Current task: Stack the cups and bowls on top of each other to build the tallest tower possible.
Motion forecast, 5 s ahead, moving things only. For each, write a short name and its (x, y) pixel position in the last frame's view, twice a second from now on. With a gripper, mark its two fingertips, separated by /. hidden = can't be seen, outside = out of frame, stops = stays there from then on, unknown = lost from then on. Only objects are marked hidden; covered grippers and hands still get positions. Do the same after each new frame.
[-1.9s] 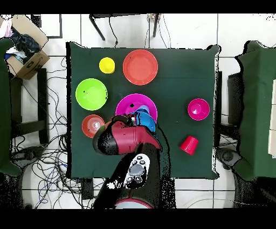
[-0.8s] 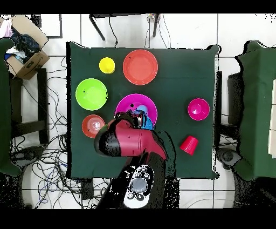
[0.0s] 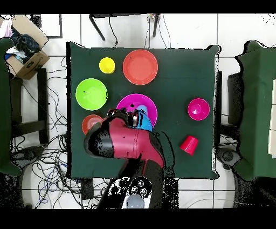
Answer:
large blue bowl: (135, 127) (130, 123) (127, 120) (133, 125) (129, 119) (130, 122) (130, 122) (128, 123) (126, 122) stops
light blue cup: (139, 113) (140, 112) (139, 111) (141, 113) (140, 111) (141, 112) (141, 113) (142, 115) (143, 117) stops
gripper: (128, 107)/(137, 109) (125, 102)/(135, 104) (118, 103)/(128, 105) (111, 110)/(121, 112) (105, 117)/(114, 120) (102, 122)/(111, 124) (108, 121)/(116, 123) (112, 121)/(120, 124) (107, 121)/(115, 123) (105, 119)/(113, 121) (102, 122)/(110, 124)

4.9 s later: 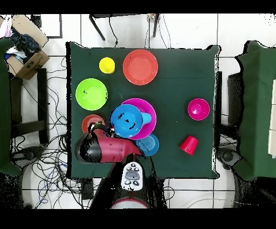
gripper: (103, 121)/(111, 122) (100, 125)/(109, 127) (101, 124)/(110, 126) (98, 120)/(107, 122) (92, 115)/(101, 117) (90, 117)/(98, 119) (94, 114)/(102, 116) (93, 116)/(101, 118) (84, 118)/(92, 121) (82, 124)/(89, 127) (82, 125)/(90, 128)

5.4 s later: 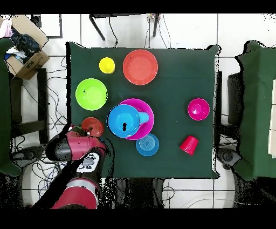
gripper: (82, 124)/(89, 126) (82, 123)/(89, 125) (79, 119)/(86, 122) (76, 117)/(84, 120) (75, 119)/(83, 121) (78, 120)/(86, 122) (84, 120)/(92, 123) (87, 123)/(94, 126) (89, 126)/(96, 129) (88, 125)/(96, 128) (85, 122)/(92, 125)

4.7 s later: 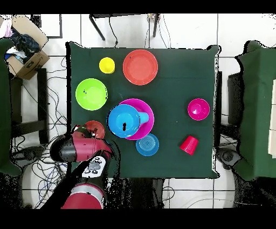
gripper: (87, 124)/(94, 127) (84, 122)/(92, 125) (83, 126)/(91, 128) (86, 128)/(93, 131) (86, 129)/(93, 131) (85, 128)/(92, 131) (78, 126)/(86, 129) (77, 124)/(84, 127) (78, 123)/(86, 126) (81, 126)/(88, 129) (84, 129)/(91, 132)

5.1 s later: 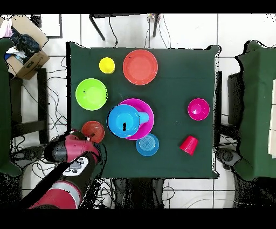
small red-orange bowl: (93, 132) (96, 133) (101, 134) (110, 139) (110, 138) (114, 127) (130, 117) (138, 111) (132, 106) (129, 103) (132, 108)
gripper: (84, 129)/(91, 132) (87, 129)/(87, 129) (94, 125)/(94, 125) (103, 131)/(103, 131) (101, 129)/(101, 129) (103, 117)/(103, 117) (124, 105)/(124, 105) (128, 102)/(128, 102) (122, 94)/(122, 94) (120, 93)/(120, 93) (124, 99)/(124, 99)

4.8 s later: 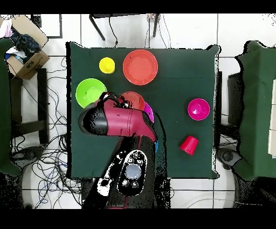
small red-orange bowl: (132, 105) (134, 113) (133, 114) (129, 118) (128, 120) (125, 119) hidden hidden (125, 119) stops
gripper: (123, 96)/(123, 96) (125, 104)/(125, 104) (124, 106)/(124, 106) (120, 110)/(120, 110) (118, 113)/(118, 113) (114, 111)/(122, 114) (115, 108)/(124, 112) (138, 102)/(146, 108) (178, 95)/(186, 99) (183, 88)/(192, 89) (167, 78)/(176, 77)

